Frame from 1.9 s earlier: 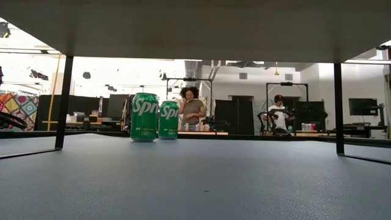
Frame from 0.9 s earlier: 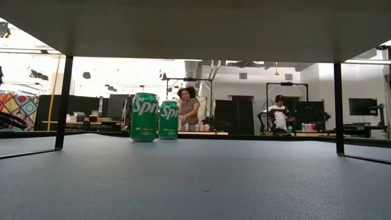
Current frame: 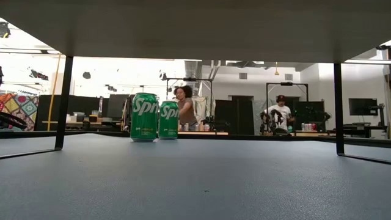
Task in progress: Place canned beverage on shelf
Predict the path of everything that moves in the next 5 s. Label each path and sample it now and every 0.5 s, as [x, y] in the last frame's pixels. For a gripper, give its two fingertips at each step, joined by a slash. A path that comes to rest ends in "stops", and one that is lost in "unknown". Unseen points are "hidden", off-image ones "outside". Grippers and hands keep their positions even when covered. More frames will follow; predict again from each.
green Sprite can: [144, 117] [144, 117] [144, 117] [144, 117] [144, 117] [144, 117] [144, 117] [145, 117] [143, 117] [142, 117] [147, 110]
left gripper: outside outside outside outside outside [147, 64]/[151, 71] [145, 91]/[151, 90] [147, 93]/[153, 92] [146, 96]/[153, 95] [148, 103]/[150, 102] [151, 97]/[153, 96]

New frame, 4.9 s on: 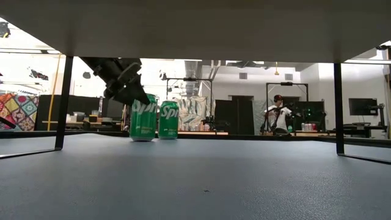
green Sprite can: [144, 117] [160, 79] hidden hidden hidden hidden hidden hidden hidden hidden hidden
left gripper: [149, 104]/[151, 103] [160, 67]/[163, 69] outside outside outside outside outside outside outside outside outside

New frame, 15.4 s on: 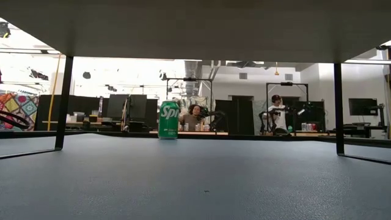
left gripper: outside outside outside outside [150, 78]/[150, 84] [151, 96]/[151, 98] [154, 110]/[153, 109] [152, 117]/[152, 115] [140, 118]/[142, 116] [140, 98]/[142, 98] [155, 73]/[156, 78]

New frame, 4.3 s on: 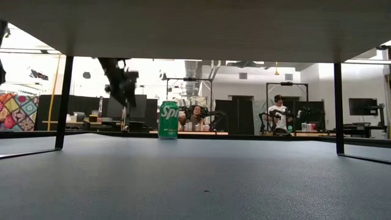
left gripper: [134, 108]/[136, 106] [149, 83]/[150, 86] [164, 58]/[165, 66] outside outside outside outside outside outside outside outside
right gripper: outside outside outside outside [170, 89]/[181, 92] [169, 96]/[181, 98] [168, 102]/[181, 105] [169, 102]/[183, 105] [172, 114]/[185, 117] stops

